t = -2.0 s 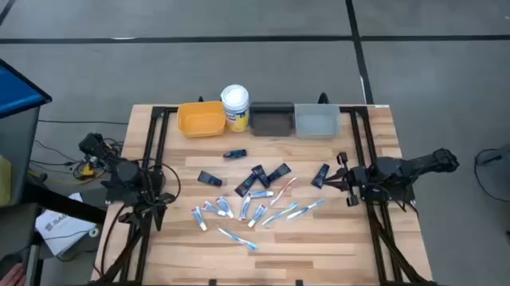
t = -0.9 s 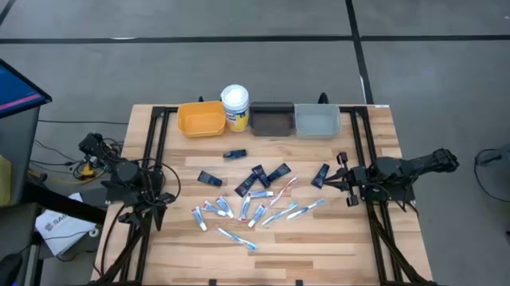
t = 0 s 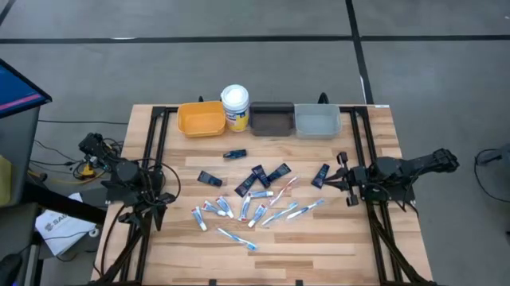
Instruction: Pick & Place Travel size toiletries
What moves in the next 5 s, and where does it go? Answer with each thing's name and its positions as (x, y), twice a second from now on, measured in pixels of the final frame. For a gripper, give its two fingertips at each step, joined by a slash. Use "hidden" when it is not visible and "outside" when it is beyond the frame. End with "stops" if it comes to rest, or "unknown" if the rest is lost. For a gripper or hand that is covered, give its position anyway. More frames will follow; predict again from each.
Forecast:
wrapped blue toothbrush: (304, 210) (304, 210) (304, 210) (304, 210) (304, 210) (304, 210) (304, 210) (302, 211) (301, 212) (302, 208) (305, 189)
robot's right gripper: (322, 182)/(322, 181) (323, 172)/(322, 172) (323, 163)/(323, 163) (321, 171)/(320, 167) (310, 204)/(307, 193) (314, 219)/(310, 208) (315, 220)/(312, 210) (310, 213)/(307, 204) (314, 213)/(312, 204) (314, 206)/(313, 205) (316, 176)/(316, 174)

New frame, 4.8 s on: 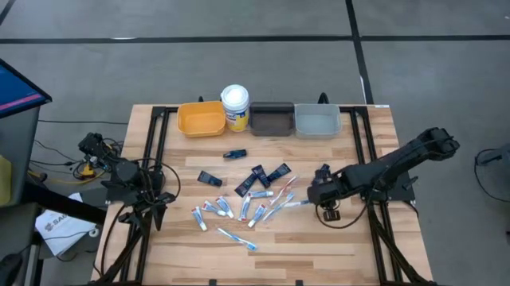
wrapped blue toothbrush: (303, 203) (308, 168) (313, 134) (315, 122) stops
robot's right gripper: (317, 199)/(316, 197) (324, 136)/(325, 134) (333, 118)/(334, 116) (332, 122)/(333, 119) (323, 125)/(327, 113) (304, 164)/(300, 150) (292, 189)/(285, 177) (281, 200)/(274, 188) (276, 203)/(269, 192) (283, 201)/(277, 190) (281, 198)/(277, 189)

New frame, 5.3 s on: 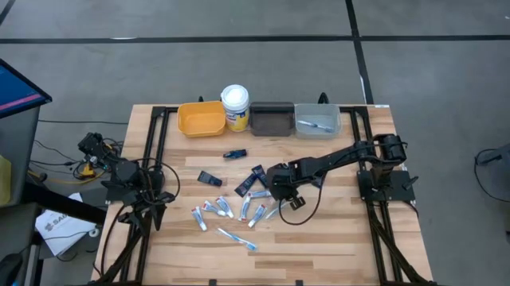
wrapped red toothbrush: (283, 193) (282, 186) (293, 136) (313, 109) (312, 121) (313, 127) stops
wrapped light blue toothbrush: (280, 207) (282, 207) (282, 207) (282, 207) (282, 207) (282, 207) (282, 207) (282, 207) (282, 207) (282, 205) (280, 193)
robot's right gripper: (281, 195)/(279, 191) (281, 189)/(281, 189) (291, 136)/(291, 135) (313, 113)/(313, 112) (314, 122)/(314, 121) (312, 121)/(314, 114) (297, 150)/(295, 138) (295, 197)/(288, 187) (296, 206)/(289, 198) (293, 201)/(291, 197) (288, 195)/(286, 191)

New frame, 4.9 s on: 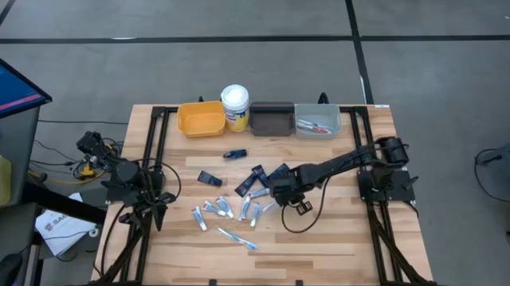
wrapped light blue toothbrush: (280, 200) (286, 161) (307, 110) (316, 113) (314, 119) stops
robot's left gripper: (158, 231)/(148, 237) (158, 231)/(147, 237) (158, 231)/(147, 237) (158, 231)/(147, 237) (158, 231)/(147, 237) (158, 231)/(147, 237) (158, 231)/(147, 237) (165, 219)/(156, 228) (152, 188)/(146, 201) (143, 183)/(136, 197) (143, 156)/(137, 169)
robot's right gripper: (289, 197)/(287, 194) (289, 159)/(288, 155) (317, 116)/(318, 112) (325, 118)/(326, 114) (325, 123)/(327, 119) (316, 127)/(320, 117) (291, 146)/(292, 135) (310, 168)/(300, 154) (356, 181)/(342, 166) (393, 166)/(386, 157) (382, 163)/(380, 158)

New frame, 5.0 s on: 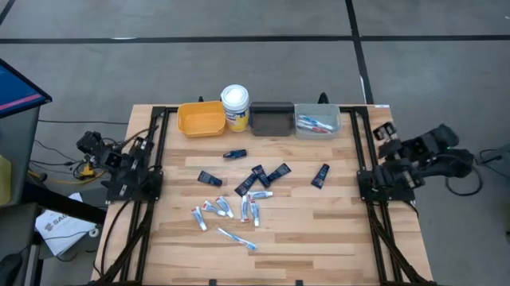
wrapped light blue toothbrush: (237, 239) (237, 239) (237, 239) (237, 239) (237, 239) (237, 239) (237, 239) (237, 239) (237, 239) (237, 241) (247, 224)
robot's left gripper: (143, 156)/(137, 169) (177, 143)/(175, 153) (208, 159)/(210, 169) (211, 164)/(212, 173) (215, 166)/(214, 176) (226, 182)/(226, 199) (240, 216)/(236, 233) (244, 234)/(239, 249) (242, 237)/(237, 249) (240, 240)/(239, 244) (248, 227)/(248, 229)
robot's right gripper: (382, 163)/(380, 158) (363, 172)/(363, 171) (337, 185)/(337, 185) (328, 191)/(328, 191) (328, 195)/(328, 195) stops

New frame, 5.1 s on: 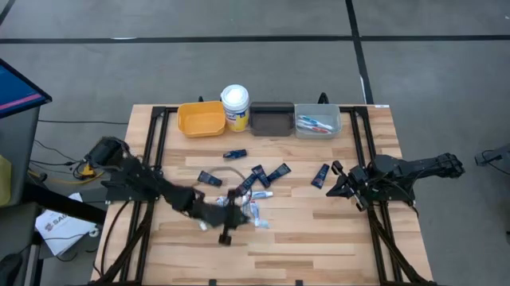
wrapped light blue toothbrush: (249, 220) (273, 159) (295, 130) (304, 120) (305, 115) (301, 121) (296, 130) stops
robot's left gripper: (252, 216)/(251, 218) (274, 146)/(275, 147) (300, 128)/(301, 130) (303, 111)/(304, 113) (307, 114)/(308, 116) (300, 117)/(301, 119) (296, 131)/(297, 133) (297, 134)/(297, 136) stops
robot's right gripper: (327, 195)/(327, 195) (327, 195)/(327, 195) (327, 195)/(327, 195) (327, 195)/(327, 195) (327, 195)/(327, 195) (334, 172)/(334, 172) (332, 137)/(332, 137) (311, 139)/(313, 129) (297, 139)/(298, 121) (293, 132)/(294, 128) (295, 128)/(296, 126)

